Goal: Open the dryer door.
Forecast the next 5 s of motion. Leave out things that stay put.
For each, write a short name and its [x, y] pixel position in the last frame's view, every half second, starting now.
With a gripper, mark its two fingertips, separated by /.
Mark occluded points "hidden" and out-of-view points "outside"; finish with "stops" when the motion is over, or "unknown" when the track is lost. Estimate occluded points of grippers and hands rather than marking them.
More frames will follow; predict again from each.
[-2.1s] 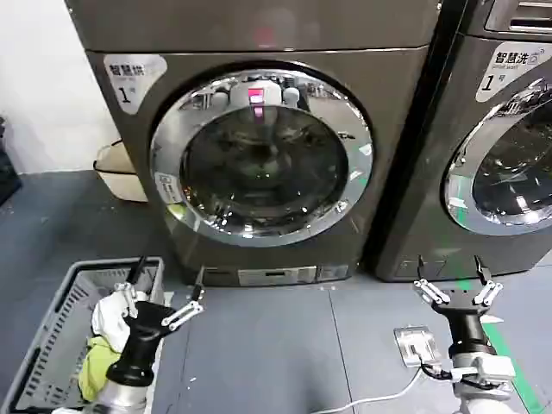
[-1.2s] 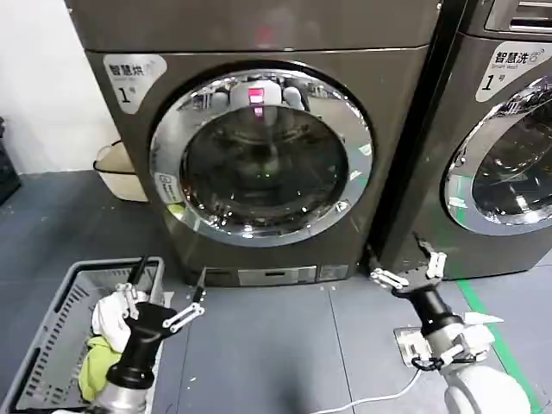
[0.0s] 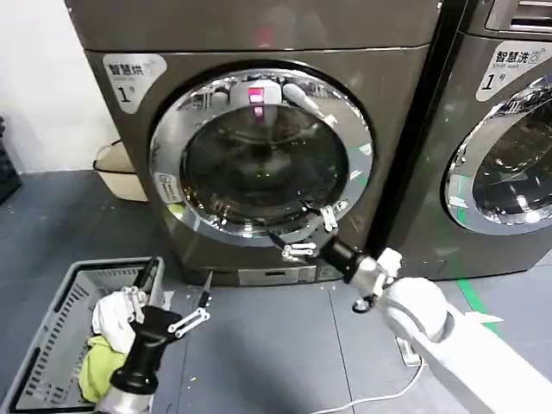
round chrome and glass dryer door: [261, 158] [261, 158] [261, 158] [261, 158] [261, 158] [261, 158] [260, 158] [257, 160] [254, 168] [254, 181] [260, 196]
left gripper: [155, 256]/[212, 271] [155, 256]/[212, 272] [154, 256]/[210, 273] [154, 256]/[209, 273] [152, 256]/[208, 273] [149, 256]/[206, 273] [144, 257]/[201, 273] [117, 258]/[175, 273] [67, 255]/[127, 266] [51, 245]/[110, 255] [78, 236]/[132, 253]
right gripper: [267, 231]/[298, 199] [234, 223]/[263, 190] [205, 215]/[236, 185] [184, 206]/[216, 179] [163, 203]/[199, 176] [144, 202]/[183, 175] [137, 203]/[174, 176] [132, 212]/[169, 184] [131, 238]/[166, 201] [140, 276]/[169, 226] [166, 301]/[188, 242]

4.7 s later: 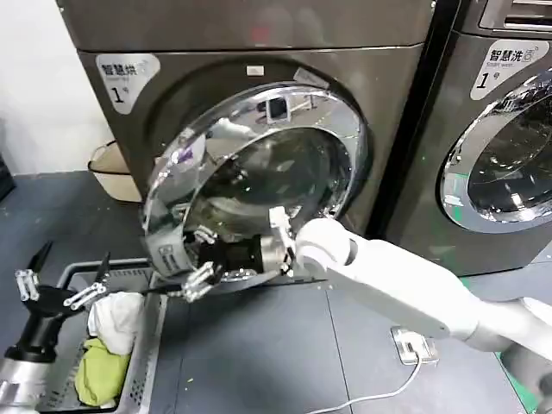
round chrome and glass dryer door: [254, 187] [265, 201] [274, 214] [282, 221] [290, 228] [308, 241] [361, 256] [433, 257] [471, 238] [479, 213] [478, 204]
left gripper: [50, 241]/[109, 252] [97, 233]/[148, 254] [141, 225]/[185, 256] [179, 221]/[215, 259] [217, 217]/[245, 262] [260, 215]/[285, 265] [309, 214]/[335, 265] [356, 210]/[383, 260] [402, 205]/[428, 252] [421, 197]/[445, 245] [412, 205]/[437, 254]
right gripper: [145, 292]/[171, 236] [181, 308]/[200, 246] [232, 316]/[248, 253] [345, 293]/[375, 250] [457, 269]/[501, 247] outside outside outside outside outside outside

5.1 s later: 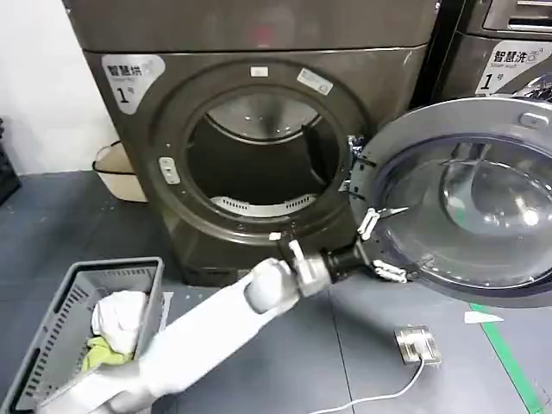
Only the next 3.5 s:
left gripper: [410, 208]/[434, 257] [310, 218]/[342, 264] [202, 238]/[238, 261] [138, 280]/[163, 280] [116, 306]/[147, 291] [95, 332]/[131, 303] [82, 335]/[119, 305] [71, 334]/[108, 305]

